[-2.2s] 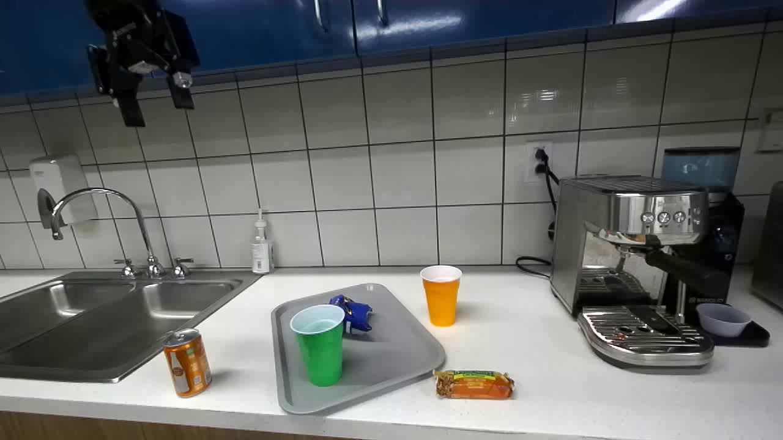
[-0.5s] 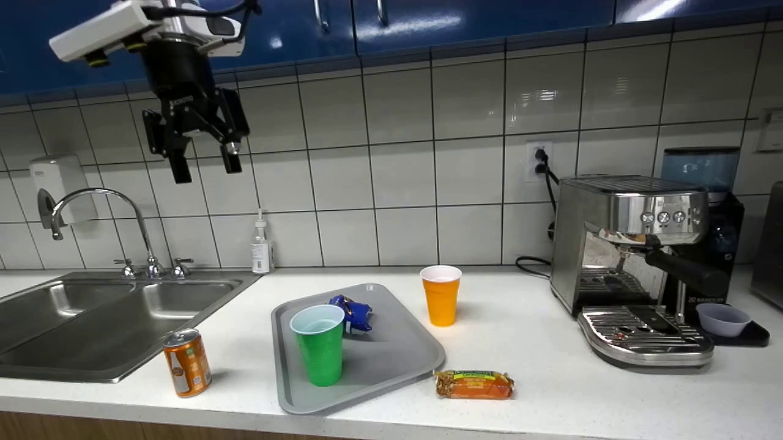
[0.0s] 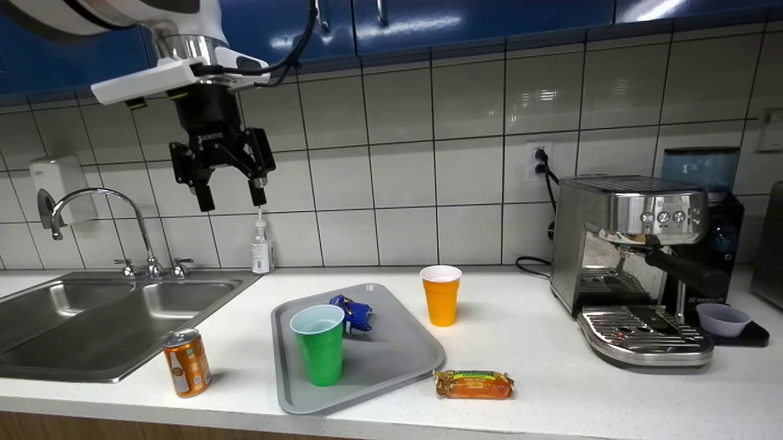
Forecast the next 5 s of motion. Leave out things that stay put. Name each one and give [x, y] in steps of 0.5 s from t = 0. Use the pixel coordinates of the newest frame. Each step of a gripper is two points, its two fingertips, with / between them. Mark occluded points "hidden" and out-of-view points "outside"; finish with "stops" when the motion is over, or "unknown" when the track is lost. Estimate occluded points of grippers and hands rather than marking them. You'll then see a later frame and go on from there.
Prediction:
green plastic cup: [319, 343] [319, 343] [319, 343] [319, 343] [319, 343] [319, 343] [319, 343] [320, 343] [321, 343] [312, 329] [283, 308]
gripper: [261, 205]/[211, 211] [266, 228]/[216, 233] [270, 245]/[221, 250] [283, 268]/[236, 270] [294, 295]/[250, 295] [304, 312]/[261, 312] [316, 315]/[274, 316] [314, 325]/[288, 325] [303, 329]/[301, 329] [296, 315]/[294, 315] [265, 296]/[263, 296]

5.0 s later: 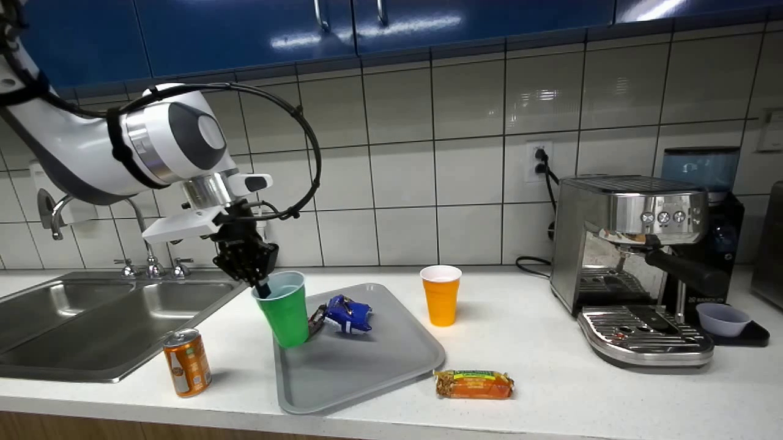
green plastic cup: [283, 308] [248, 301] [227, 301] [212, 306] [210, 311] stops
gripper: [265, 296]/[263, 296] [229, 290]/[227, 290] [209, 291]/[207, 291] [195, 298]/[193, 298] [192, 301]/[188, 302] [201, 294]/[176, 300] [207, 273]/[174, 280] [218, 260]/[188, 264] [245, 260]/[217, 263] [280, 260]/[252, 263] [310, 262]/[279, 264]

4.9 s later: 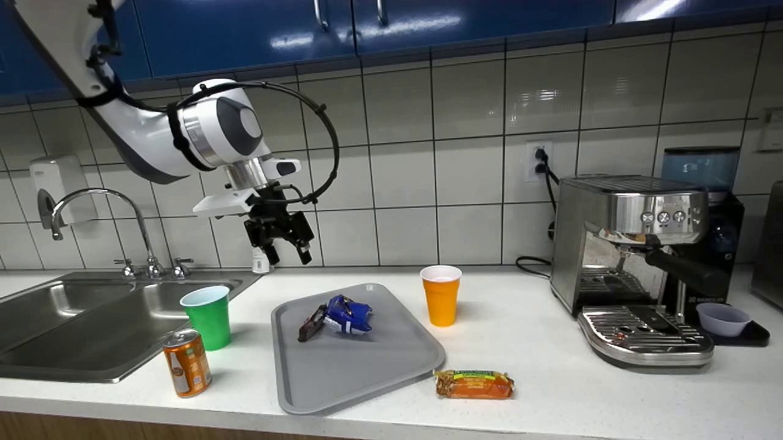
gripper: [307, 262]/[276, 264] [326, 269]/[291, 270] [341, 282]/[303, 284] [347, 287]/[309, 290] [347, 288]/[310, 290] [352, 289]/[314, 292] [354, 296]/[314, 300] [355, 299]/[316, 304] [357, 300]/[319, 305] [353, 304]/[328, 307] [342, 307]/[340, 307]

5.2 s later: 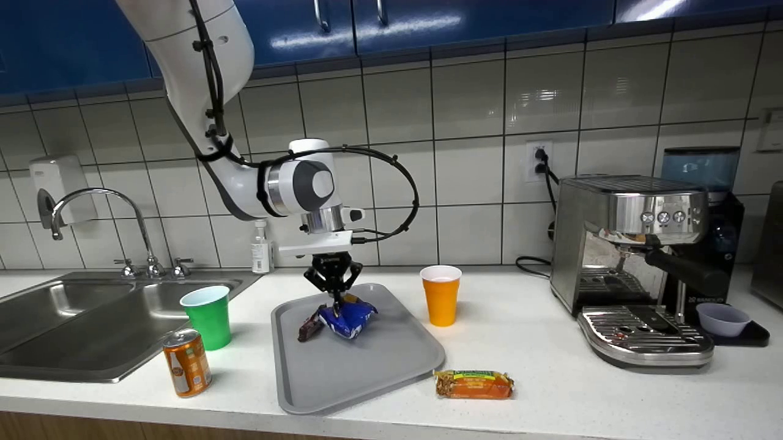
blue snack bag: [347, 317] [344, 310] [331, 299] [314, 291] [297, 283] [283, 282] [276, 285] [275, 287] stops
gripper: [341, 307]/[341, 307] [338, 301]/[337, 301] [325, 290]/[325, 290] [307, 282]/[307, 282] [290, 276]/[290, 276] [278, 274]/[278, 274] [270, 277]/[270, 277] [270, 280]/[268, 280] [279, 273]/[260, 279] [291, 266]/[259, 275] [301, 265]/[270, 276]

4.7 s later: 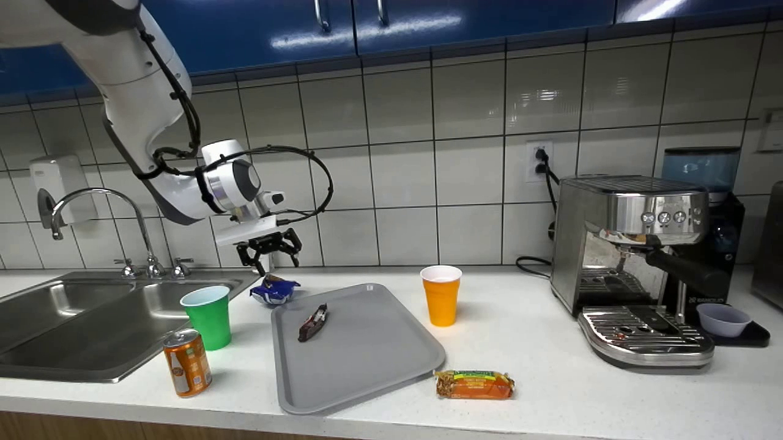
gripper: [296, 266]/[265, 275] [306, 268]/[274, 278] [313, 278]/[281, 290] [321, 293]/[287, 304] [328, 303]/[294, 312] [325, 310]/[291, 316] [327, 317]/[294, 322] [331, 318]/[299, 322] [325, 323]/[310, 324] [322, 324]/[317, 324] [324, 317]/[320, 317]

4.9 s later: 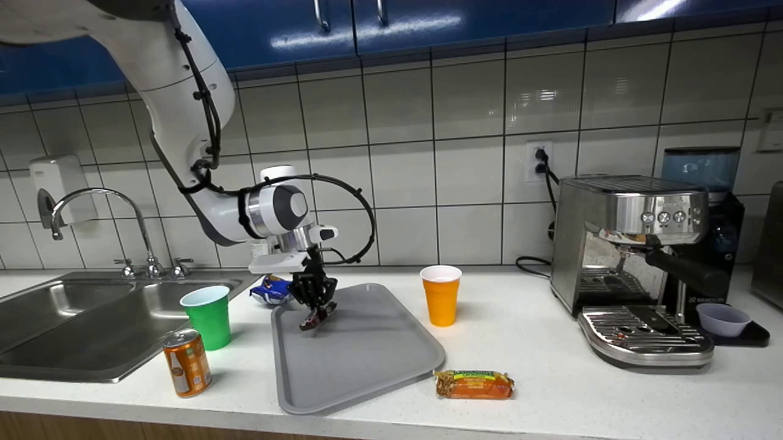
dark brown candy bar: [318, 317] [322, 302] [320, 295] [319, 290] [329, 287] [342, 286] [359, 283] [376, 280] [388, 280] [399, 282] [403, 285]
gripper: [324, 319]/[319, 319] [328, 304]/[323, 304] [326, 296]/[321, 296] [324, 292]/[320, 292] [335, 289]/[330, 290] [348, 288]/[343, 288] [364, 285]/[359, 285] [383, 282]/[379, 282] [395, 282]/[391, 282] [406, 284]/[402, 284] [413, 288]/[410, 287]

